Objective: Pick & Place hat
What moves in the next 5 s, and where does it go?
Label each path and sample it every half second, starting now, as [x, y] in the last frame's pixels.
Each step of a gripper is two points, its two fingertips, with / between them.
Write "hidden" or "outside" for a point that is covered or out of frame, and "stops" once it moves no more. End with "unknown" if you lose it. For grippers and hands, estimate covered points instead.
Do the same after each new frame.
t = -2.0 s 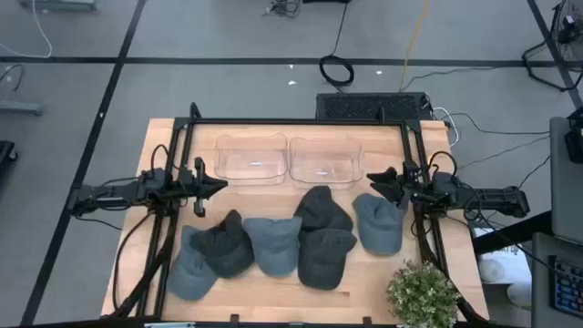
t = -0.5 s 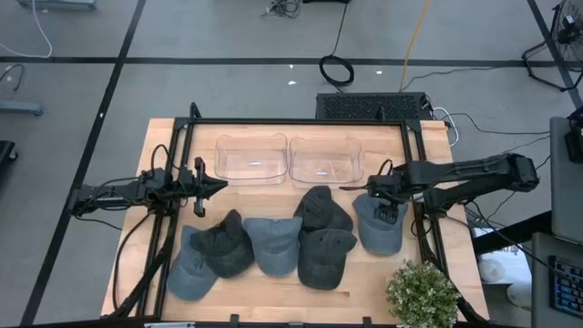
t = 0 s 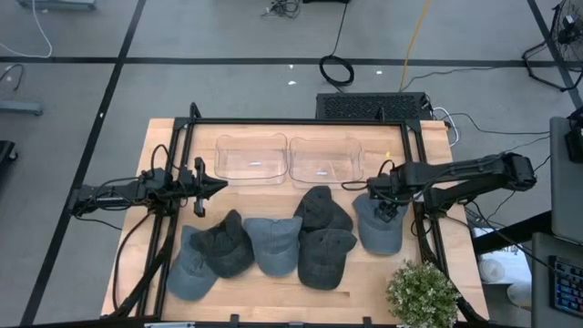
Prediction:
blue-gray baseball cap: [379, 223] [379, 223] [380, 224] [380, 224] [379, 220] [368, 206] [353, 189] [339, 172] [330, 135] [328, 137] [327, 151]
robot's right gripper: [392, 209]/[402, 197] [393, 210]/[404, 201] [396, 213]/[405, 207] [401, 210]/[402, 210] [397, 204]/[397, 204] [384, 192]/[384, 192] [359, 191]/[359, 191] [347, 159]/[347, 159] [340, 120]/[340, 120] [328, 127]/[328, 127] [321, 143]/[321, 143]

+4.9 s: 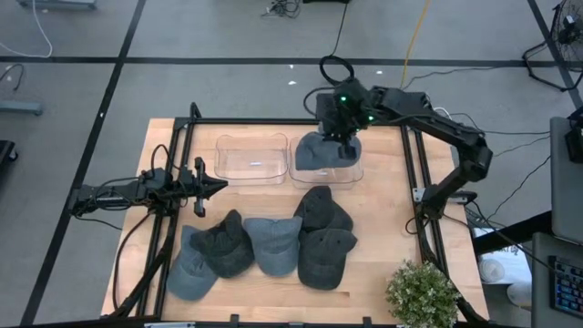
blue-gray baseball cap: [327, 149] [327, 159] [326, 163] [326, 166] [326, 167] [325, 165] [325, 166] [322, 170] stops
robot's right gripper: [322, 141]/[322, 141] [321, 148]/[321, 148] [322, 158]/[322, 158] [314, 161]/[314, 161] [314, 157]/[314, 154] [315, 146]/[317, 131] [339, 160]/[339, 160] [340, 169]/[340, 169] [334, 152]/[334, 152] [316, 181]/[316, 181] [314, 204]/[314, 204]

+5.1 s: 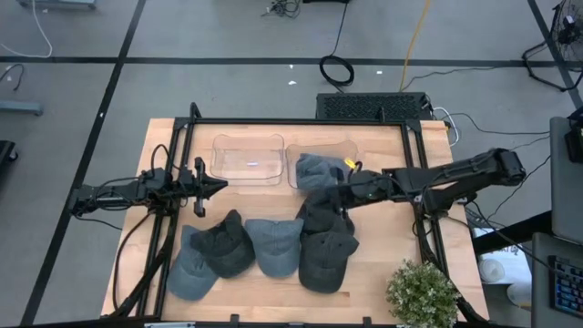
blue-gray baseball cap: [275, 245] [275, 245] [275, 245] [275, 245] [275, 245] [275, 245] [275, 245] [275, 245] [276, 243] [274, 232] [278, 195]
robot's left gripper: [228, 183]/[228, 185] [228, 183]/[228, 185] [228, 183]/[228, 185] [224, 178]/[224, 179] [229, 188]/[228, 190] [240, 209]/[239, 212] [268, 231]/[267, 245] [272, 220]/[271, 234] [270, 223]/[269, 237] [267, 231]/[267, 232] [262, 175]/[262, 175]
robot's right gripper: [313, 208]/[313, 207] [316, 232]/[316, 232] [320, 238]/[319, 234] [322, 244]/[317, 228] [322, 243]/[317, 228] [322, 242]/[317, 227] [322, 243]/[317, 228] [322, 244]/[317, 228] [322, 244]/[317, 228] [322, 244]/[317, 228] [316, 224]/[315, 210]

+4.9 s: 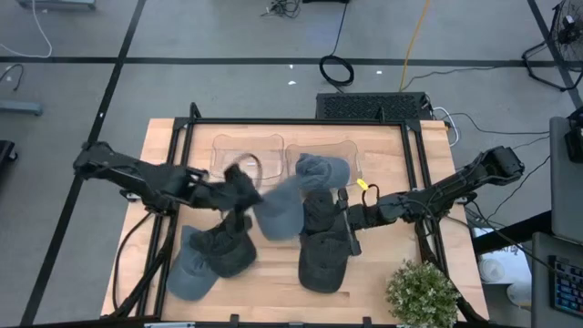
blue-gray baseball cap: [278, 210] [281, 136] [287, 147] [290, 153] [297, 156] [301, 149] [300, 143] [329, 145] [325, 159] stops
robot's left gripper: [264, 193]/[264, 193] [267, 138]/[267, 138] [275, 139]/[275, 139] [277, 146]/[277, 146] [284, 149]/[284, 149] [283, 152]/[285, 154] [261, 135]/[274, 155] [241, 134]/[255, 159] stops
robot's right gripper: [318, 233]/[315, 218] [314, 190]/[316, 179] [314, 168]/[314, 160] [314, 163]/[314, 156] [313, 169]/[312, 162] [312, 168]/[312, 167] [318, 158]/[318, 158] [344, 156]/[344, 156] [341, 166]/[341, 166] [337, 167]/[337, 167] [333, 171]/[333, 171]

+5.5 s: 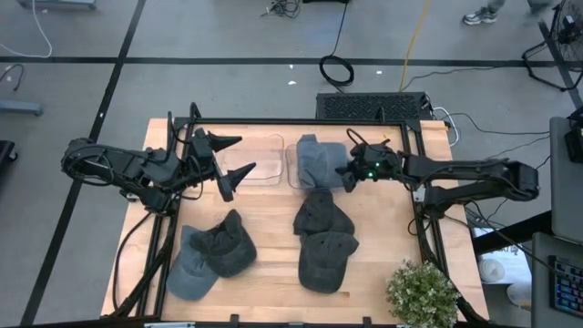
robot's left gripper: [243, 137]/[256, 163] [244, 139]/[257, 165] [244, 139]/[257, 165] [244, 139]/[257, 165] [244, 139]/[257, 165] [244, 139]/[257, 165] [244, 139]/[257, 165] [244, 139]/[257, 165] [244, 139]/[257, 165] [245, 143]/[257, 169] [249, 162]/[255, 189]
robot's right gripper: [335, 169]/[337, 166] [343, 151]/[352, 143] [342, 147]/[346, 142] [340, 154]/[340, 154] [339, 149]/[339, 149] [340, 171]/[340, 171] [329, 162]/[329, 162] [325, 172]/[325, 172] [326, 159]/[326, 159] [322, 175]/[322, 174] [343, 183]/[343, 182]

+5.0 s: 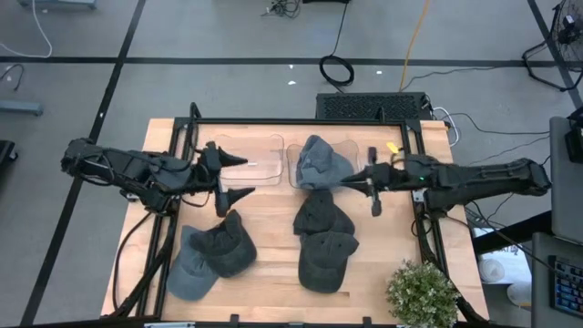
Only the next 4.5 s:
blue-gray baseball cap: [193, 265] [193, 265] [193, 265] [193, 265] [193, 265] [195, 263] [197, 260] [199, 257] [213, 232] [234, 191]
black baseball cap: [225, 246] [225, 246] [225, 246] [225, 246] [225, 246] [227, 246] [231, 247] [235, 248] [246, 251] [260, 257]
robot's left gripper: [249, 162]/[255, 189] [244, 212]/[245, 237] [218, 262]/[228, 284] [179, 265]/[200, 280] [181, 255]/[203, 267] [178, 255]/[199, 267] [193, 264]/[197, 267] [201, 259]/[202, 259] [201, 241]/[201, 241] [228, 201]/[228, 201]
robot's right gripper: [343, 183]/[343, 182] [365, 182]/[365, 181] [367, 182]/[367, 182] [366, 184]/[366, 183] [364, 186]/[364, 186] stops

